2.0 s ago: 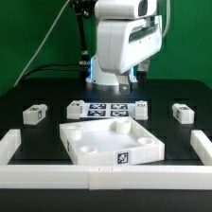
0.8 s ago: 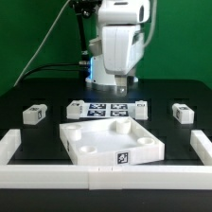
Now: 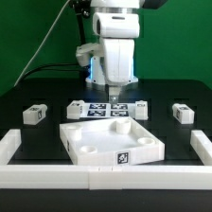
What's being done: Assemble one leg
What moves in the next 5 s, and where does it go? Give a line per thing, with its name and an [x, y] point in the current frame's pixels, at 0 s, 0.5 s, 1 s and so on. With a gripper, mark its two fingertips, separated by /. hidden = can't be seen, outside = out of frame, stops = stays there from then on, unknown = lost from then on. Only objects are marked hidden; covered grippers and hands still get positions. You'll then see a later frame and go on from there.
white square tabletop: [109, 140] [109, 140] [109, 140] [109, 140] [109, 141] [107, 141] [117, 142] [144, 147] [155, 149] [157, 150] [157, 150]
gripper: [113, 102]/[109, 93] [104, 116]/[95, 105] [106, 130]/[97, 118] [106, 134]/[97, 121] [102, 129]/[101, 126] [102, 128]/[101, 127] [115, 127]/[115, 126] [142, 131]/[142, 130] [154, 133]/[153, 132] [155, 137]/[151, 129] [156, 140]/[149, 127]

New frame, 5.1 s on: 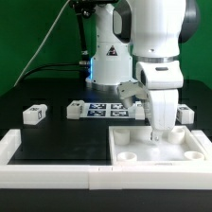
gripper: [156, 140]/[149, 127] [157, 122]/[154, 111] [160, 106]/[160, 98] [155, 106]/[171, 100] [164, 105]/[190, 102] [169, 105]/[197, 103] [168, 103]/[196, 103] [171, 103]/[196, 102] [169, 110]/[194, 108] [171, 110]/[196, 109] [178, 109]/[189, 109]

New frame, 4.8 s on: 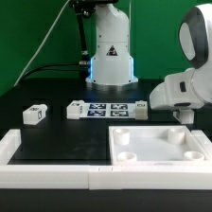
white table leg with tags: [183, 113] [184, 113] [184, 97] [184, 95] [185, 93] [185, 91] [187, 89] [185, 96] [186, 104] [183, 105] [187, 106]
gripper: [176, 109]/[191, 109] [178, 109]/[189, 109] [179, 93]/[191, 93] [179, 82]/[191, 82] [178, 91]/[191, 90] [178, 85]/[191, 83] [179, 84]/[192, 83] [175, 89]/[188, 87] [174, 98]/[189, 97] [172, 99]/[186, 98] [174, 101]/[189, 100]

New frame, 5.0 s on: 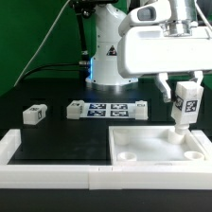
white table leg with tags: [187, 106] [198, 119] [198, 124] [197, 128] [197, 133] [197, 136] stops
gripper: [174, 101]/[189, 100] [186, 111]/[201, 110] [186, 115]/[201, 114] [185, 121]/[200, 120] [184, 125]/[198, 124] [184, 129]/[199, 127] [180, 131]/[202, 129] [175, 132]/[207, 129] [179, 119]/outside [180, 119]/[210, 112] [174, 119]/[207, 112]

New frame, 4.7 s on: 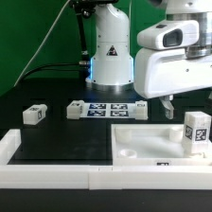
white table leg with tags: [196, 136] [196, 136] [196, 136] [195, 137] [191, 137] [193, 136] stops
gripper: [176, 117]/[208, 110] [172, 121]/[206, 114] [172, 122]/[206, 115] [175, 129]/[210, 121] [185, 127]/[200, 123] [186, 125]/[203, 124] [188, 123]/[205, 126] [192, 121]/[204, 128] [183, 120]/outside [179, 126]/outside [180, 129]/outside

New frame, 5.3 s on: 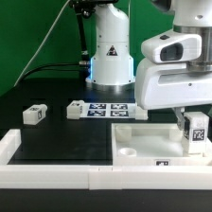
gripper: [187, 128]/[206, 126] [187, 126]/[205, 128] [189, 125]/[204, 130] [187, 124]/[209, 132] [177, 127]/outside [179, 132]/[210, 123] [187, 130]/[202, 126] [186, 129]/[203, 127] [186, 127]/[202, 131] [189, 125]/[200, 132] [185, 123]/[205, 135]

